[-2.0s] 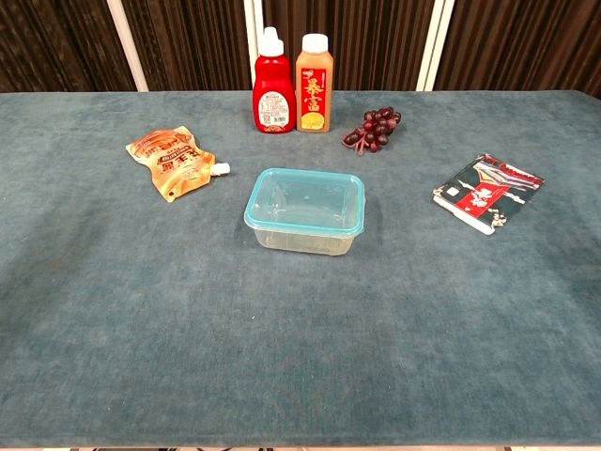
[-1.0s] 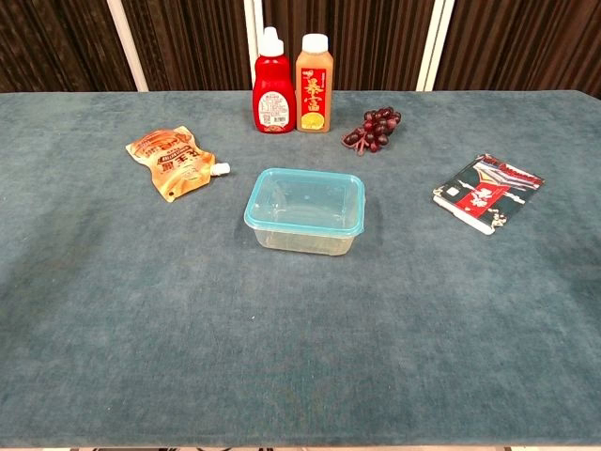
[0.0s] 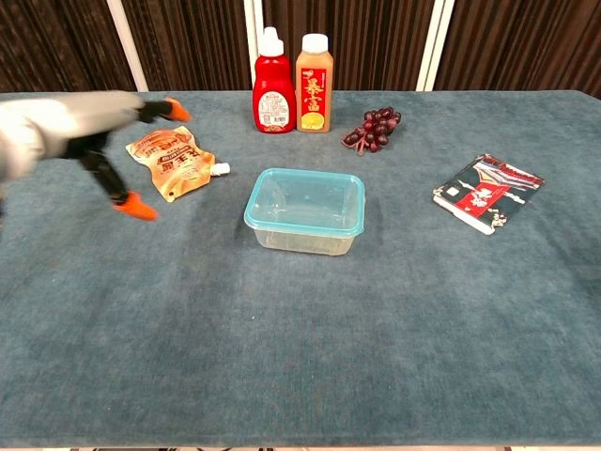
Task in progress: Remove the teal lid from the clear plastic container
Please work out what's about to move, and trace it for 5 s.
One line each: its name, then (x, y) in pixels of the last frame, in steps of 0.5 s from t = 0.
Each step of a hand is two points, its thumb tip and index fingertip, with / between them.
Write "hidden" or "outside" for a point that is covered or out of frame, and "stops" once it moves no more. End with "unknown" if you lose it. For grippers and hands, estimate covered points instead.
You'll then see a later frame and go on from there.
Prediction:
teal lid: (305, 201) (307, 200) (319, 197) (332, 192) (335, 204) (343, 229) (352, 240) (359, 243) (357, 245) (356, 241) (355, 238)
clear plastic container: (305, 215) (307, 214) (319, 211) (331, 207) (333, 218) (341, 242) (350, 253) (357, 256) (356, 259) (354, 256) (353, 254)
left robot hand: (155, 217)/(188, 118) (249, 234)/(277, 148) (296, 237)/(318, 156) (322, 238)/(342, 159) (318, 249)/(360, 171) (319, 274)/(375, 196) (329, 285)/(385, 207) (336, 289)/(391, 210) (334, 291)/(389, 212) stops
right robot hand: outside outside outside outside outside (478, 345)/(435, 202) (412, 327)/(388, 190) (385, 307)/(374, 176) (385, 293)/(380, 165) (387, 286)/(387, 156) (392, 275)/(396, 142)

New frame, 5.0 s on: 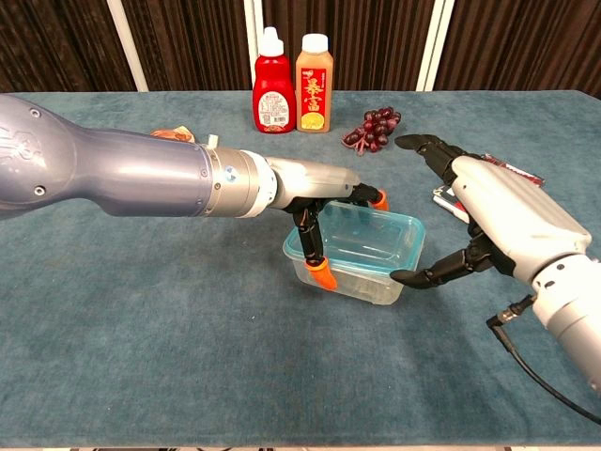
teal lid: (355, 238) (358, 240) (356, 240) (355, 240) (353, 239) (347, 237) (342, 238) (338, 237) (342, 212) stops
clear plastic container: (353, 254) (356, 256) (354, 255) (353, 256) (352, 255) (345, 253) (341, 255) (339, 255) (338, 235) stops
left robot hand: (334, 288)/(386, 210) (338, 288)/(388, 211) (338, 287)/(386, 210) (334, 291)/(386, 210) (330, 292)/(385, 210) (334, 292)/(389, 209) (335, 296)/(390, 208) (334, 298)/(390, 207) (338, 288)/(396, 201) (337, 284)/(396, 200) (334, 285)/(391, 201)
right robot hand: (392, 275)/(396, 142) (396, 280)/(400, 148) (395, 280)/(394, 147) (400, 282)/(399, 150) (394, 280)/(393, 148) (386, 275)/(382, 179) (387, 273)/(389, 217) (386, 270)/(392, 224) (396, 240)/(398, 221) (397, 235)/(398, 224) (392, 238)/(393, 227)

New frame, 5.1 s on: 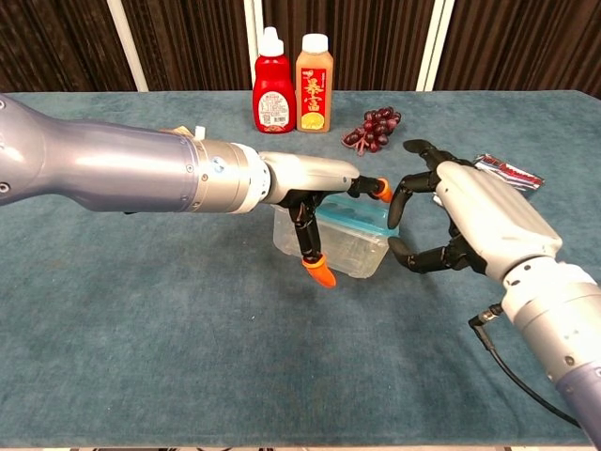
teal lid: (339, 209) (339, 204) (349, 197) (366, 196) (376, 192) (373, 191) (362, 184) (374, 150) (449, 121) (558, 155) (593, 276)
clear plastic container: (334, 232) (335, 226) (344, 217) (363, 218) (373, 212) (363, 218) (354, 222) (346, 228) stops
left robot hand: (333, 286)/(390, 201) (328, 275)/(378, 191) (325, 241)/(361, 154) (331, 202)/(348, 110) (329, 188)/(336, 93) (314, 193)/(316, 98) (296, 197)/(299, 106) (263, 176)/(270, 79) (208, 139)/(214, 35) (124, 112)/(121, 0) (43, 120)/(42, 0)
right robot hand: (391, 239)/(392, 227) (385, 238)/(387, 226) (390, 236)/(393, 225) (386, 230)/(390, 219) (378, 229)/(383, 217) (368, 223)/(372, 211) (367, 191)/(370, 179) (399, 144)/(403, 132) (476, 114)/(482, 99) (582, 117)/(590, 99) outside

